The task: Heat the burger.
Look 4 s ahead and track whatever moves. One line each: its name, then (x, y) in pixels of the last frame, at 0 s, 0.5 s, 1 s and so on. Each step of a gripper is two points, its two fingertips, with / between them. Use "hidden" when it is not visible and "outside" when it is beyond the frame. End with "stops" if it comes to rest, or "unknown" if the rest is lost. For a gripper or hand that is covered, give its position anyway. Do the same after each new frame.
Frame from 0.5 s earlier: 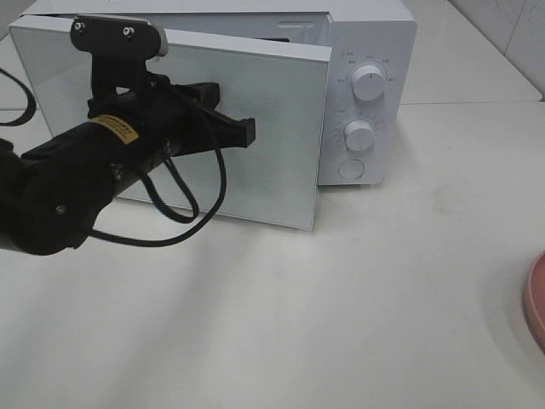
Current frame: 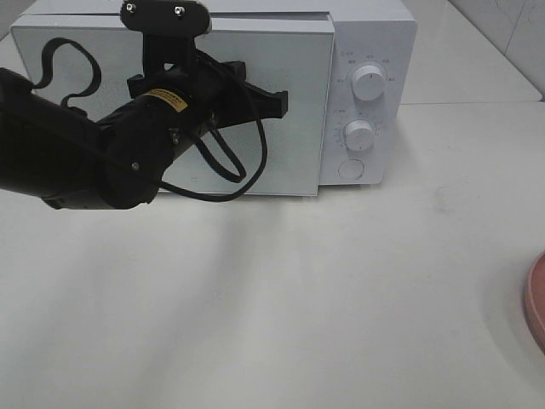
black robot gripper: (244, 72)/(287, 102) (259, 107)/(291, 136) (275, 142)/(295, 170) (288, 184)/(298, 210) outside outside outside outside outside

